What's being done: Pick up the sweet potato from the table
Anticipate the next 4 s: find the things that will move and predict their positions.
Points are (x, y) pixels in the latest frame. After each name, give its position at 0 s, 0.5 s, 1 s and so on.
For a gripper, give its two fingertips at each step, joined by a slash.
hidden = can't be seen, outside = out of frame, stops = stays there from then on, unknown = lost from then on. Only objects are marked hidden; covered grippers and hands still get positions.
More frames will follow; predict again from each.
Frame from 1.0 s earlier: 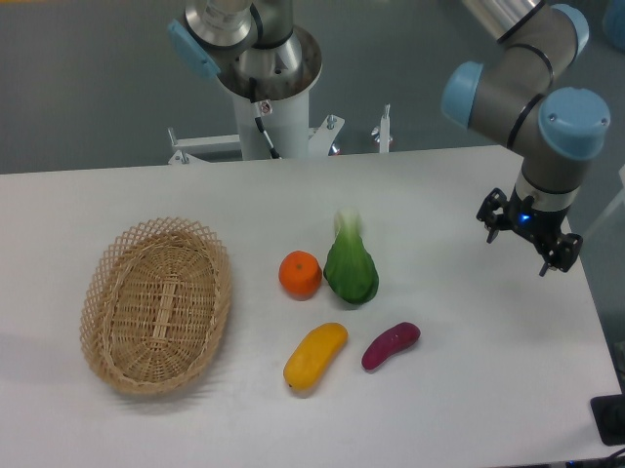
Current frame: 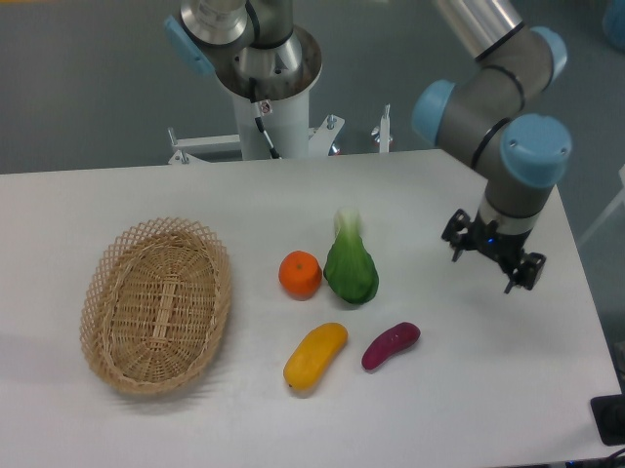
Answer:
purple sweet potato: (391, 345) (391, 345) (391, 345) (391, 345) (389, 346) (405, 336) (457, 301) (500, 274) (518, 264)
gripper: (508, 284)/(460, 255) (461, 320)/(415, 290) (430, 333)/(389, 301) (421, 348)/(381, 315) (402, 345)/(385, 330) (411, 331)/(406, 327) (467, 292)/(463, 290) (512, 265)/(511, 265) (526, 253)/(524, 252)

